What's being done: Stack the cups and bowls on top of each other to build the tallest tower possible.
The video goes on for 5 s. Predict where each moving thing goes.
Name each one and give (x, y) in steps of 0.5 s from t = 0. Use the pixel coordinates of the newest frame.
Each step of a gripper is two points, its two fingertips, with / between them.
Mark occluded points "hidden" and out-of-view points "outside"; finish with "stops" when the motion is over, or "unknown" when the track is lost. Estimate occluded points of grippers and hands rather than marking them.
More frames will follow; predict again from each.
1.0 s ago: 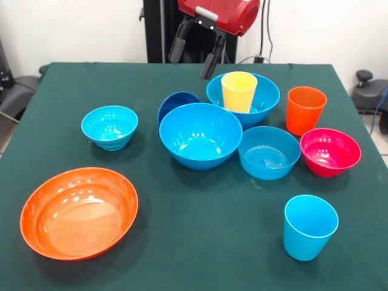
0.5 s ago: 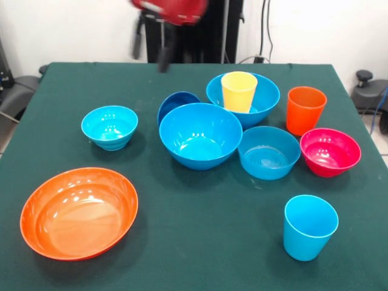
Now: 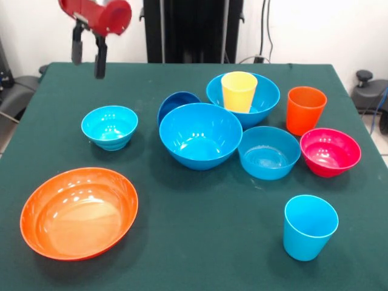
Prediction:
gripper: (96, 77)/(80, 66) (141, 102)/(122, 92) (190, 105)/(168, 97) (197, 105)/(173, 97) (212, 114)/(187, 107) (241, 129)/(215, 122) (247, 141)/(221, 133) (233, 143)/(208, 135) (229, 147)/(205, 137) (222, 158)/(198, 148) (214, 169)/(191, 158)

